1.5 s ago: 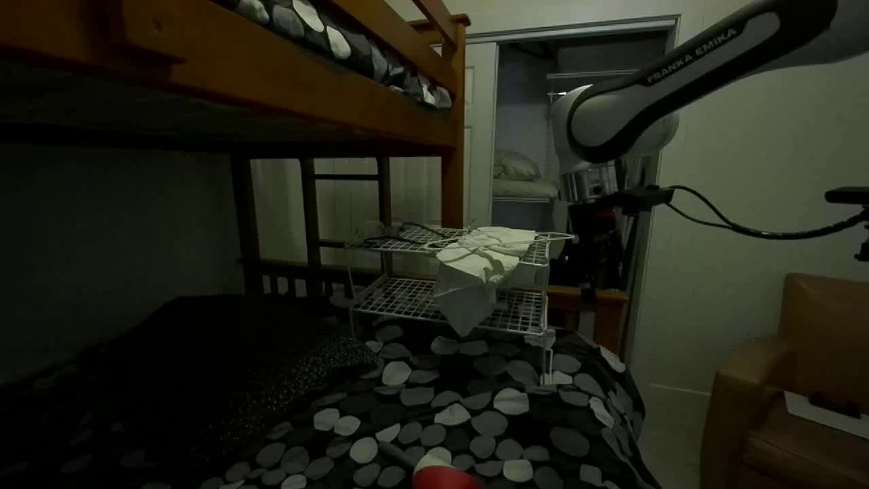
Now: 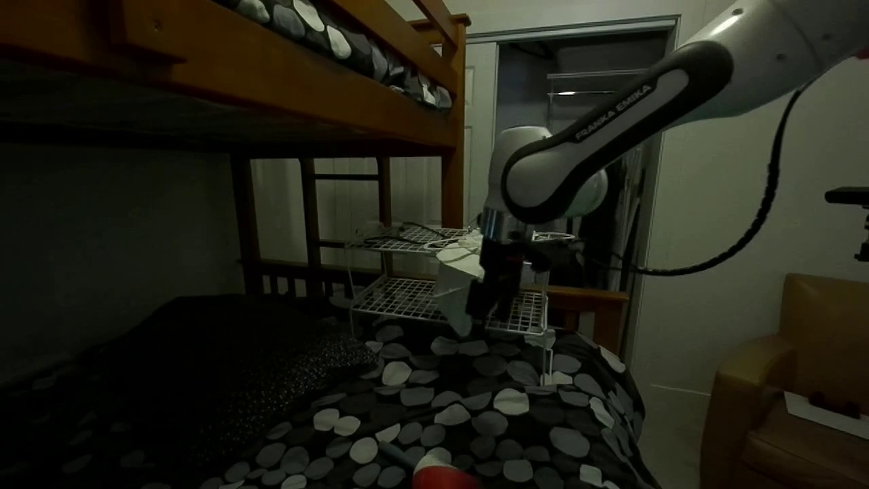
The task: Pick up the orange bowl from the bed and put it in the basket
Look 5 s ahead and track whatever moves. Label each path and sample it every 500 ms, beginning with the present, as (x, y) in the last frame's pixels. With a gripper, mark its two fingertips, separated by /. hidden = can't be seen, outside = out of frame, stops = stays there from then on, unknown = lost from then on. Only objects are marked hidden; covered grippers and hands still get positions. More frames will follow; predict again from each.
orange bowl: (447, 485) (447, 485) (447, 485) (447, 485) (447, 485) (447, 485) (383, 460) (315, 434) (277, 433) (336, 464) (348, 407)
gripper: (499, 321)/(477, 336) (447, 398)/(428, 411) (450, 429)/(435, 442) (434, 462)/(417, 481) outside outside (398, 469)/(397, 470) (313, 431)/(312, 432) (281, 439)/(280, 440) (345, 468)/(346, 469) (405, 416)/(406, 416)

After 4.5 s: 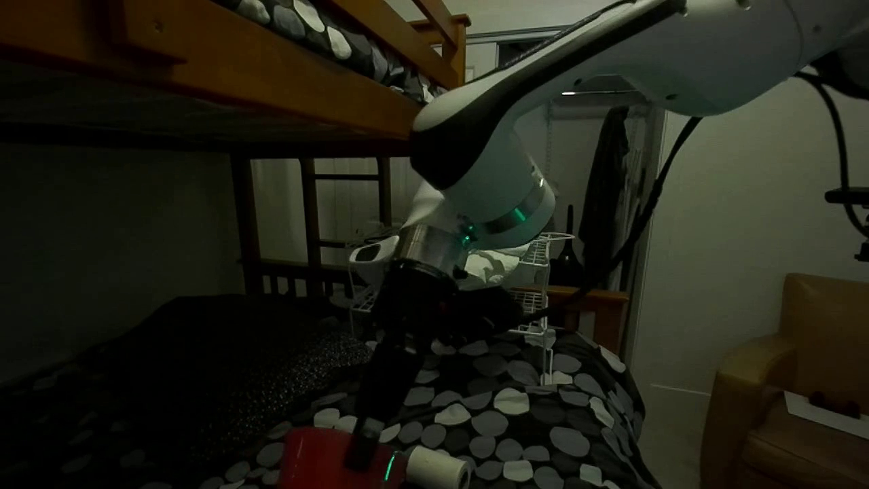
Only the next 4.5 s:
orange bowl: (339, 466) (349, 402) (329, 360) (263, 408) (232, 461) (184, 477) (175, 480) hidden hidden hidden
gripper: (353, 469)/(353, 469) (403, 407)/(404, 408) (330, 349)/(330, 349) (247, 390)/(247, 389) (247, 455)/(248, 455) (205, 483)/(205, 484) outside outside outside outside

